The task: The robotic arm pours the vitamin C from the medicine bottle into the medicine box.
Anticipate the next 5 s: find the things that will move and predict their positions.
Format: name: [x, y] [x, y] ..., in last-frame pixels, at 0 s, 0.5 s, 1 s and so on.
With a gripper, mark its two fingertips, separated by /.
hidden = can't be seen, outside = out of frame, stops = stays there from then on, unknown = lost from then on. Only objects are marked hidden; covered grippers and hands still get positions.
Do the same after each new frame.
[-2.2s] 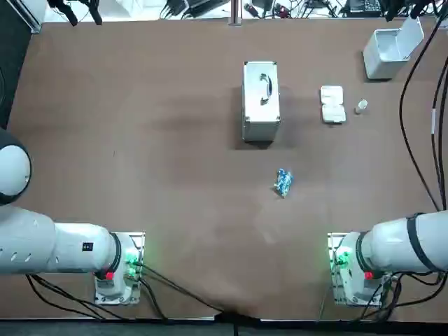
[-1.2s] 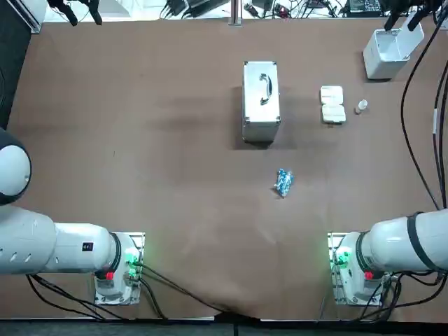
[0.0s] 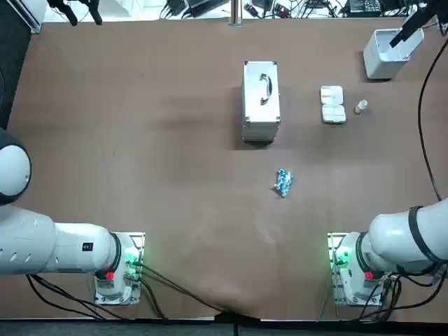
right gripper: [392, 45]/[404, 39] [385, 60]/[394, 50] [378, 74]/[384, 60] [371, 88]/[375, 72] [364, 100]/[368, 84] [360, 108]/[363, 91] [359, 111]/[362, 93] [357, 113]/[361, 96] [359, 112]/[363, 94] [358, 113]/[361, 96] [356, 113]/[359, 98]

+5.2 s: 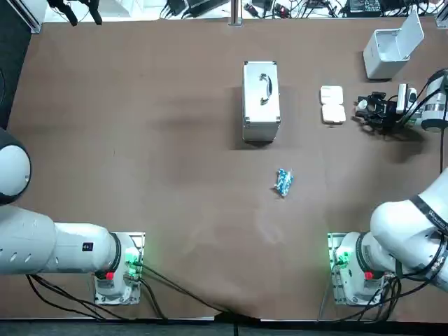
small white medicine bottle: [361, 106] [361, 106] [362, 104] [362, 104] [362, 104] [362, 104] [362, 104] [364, 98] [367, 92] [364, 81] [360, 74]
right gripper: [356, 113]/[358, 99] [356, 109]/[359, 94] [355, 108]/[358, 94] [356, 106]/[359, 93] [356, 106]/[359, 94] [356, 106]/[358, 95] [355, 107]/[358, 97] [357, 101]/[359, 91] [360, 95]/[361, 85] [356, 86]/[358, 75] [352, 80]/[354, 69]

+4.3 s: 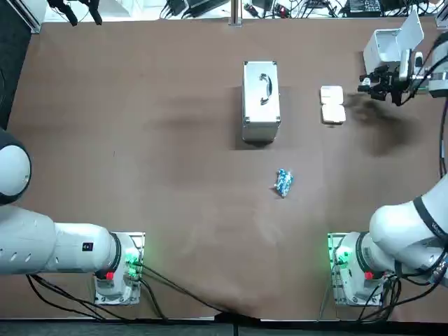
small white medicine bottle: [365, 84] [361, 74] [357, 75] [354, 79] [349, 78] hidden hidden hidden hidden hidden hidden
right gripper: [358, 89]/[360, 78] [354, 80]/[356, 69] [349, 82]/[351, 70] [347, 88]/[349, 76] [344, 88]/[345, 76] [342, 89]/[343, 76] [341, 90]/[342, 77] [338, 93]/[339, 80] [335, 96]/[336, 84] [334, 99]/[335, 86] [333, 100]/[334, 87]

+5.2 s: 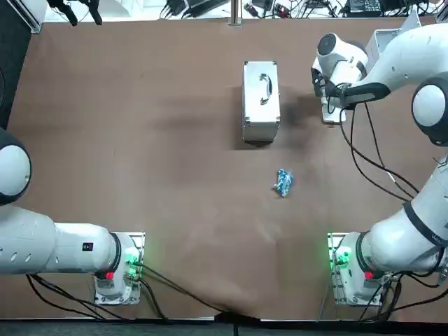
small white medicine bottle: hidden hidden hidden hidden hidden hidden hidden [355, 78] [361, 79] [366, 83] [365, 92]
right gripper: [333, 100]/[334, 87] [333, 101]/[334, 88] [333, 102]/[333, 89] [333, 100]/[333, 87] [333, 97]/[334, 84] [337, 88]/[338, 76] [344, 87]/[346, 74] [350, 88]/[351, 76] [356, 88]/[358, 76] [359, 89]/[361, 77] [358, 97]/[361, 85]

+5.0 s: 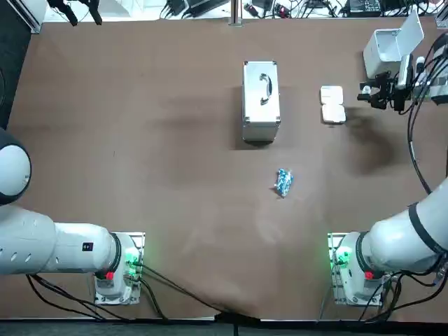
small white medicine bottle: [365, 92] [365, 97] [363, 100] [360, 102] [358, 104] stops
right gripper: [358, 97]/[361, 85] [357, 101]/[361, 90] [355, 103]/[360, 92] [354, 105]/[358, 93] [352, 106]/[357, 94] [354, 109]/[360, 94] [363, 106]/[369, 90] [375, 98]/[380, 84] [376, 88]/[382, 77] [375, 77]/[384, 70] [375, 63]/[389, 58]

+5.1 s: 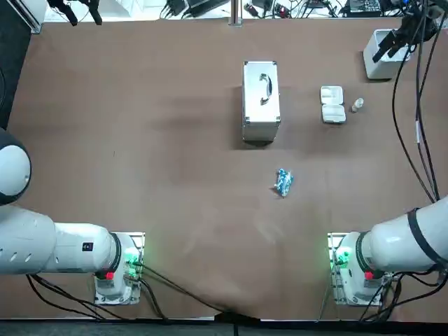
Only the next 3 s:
right gripper: [374, 60]/[390, 55] [374, 54]/[393, 50] [384, 39]/[407, 36] [385, 39]/[408, 36] [387, 36]/[411, 34] [393, 25]/[418, 23] [393, 22]/[419, 20]

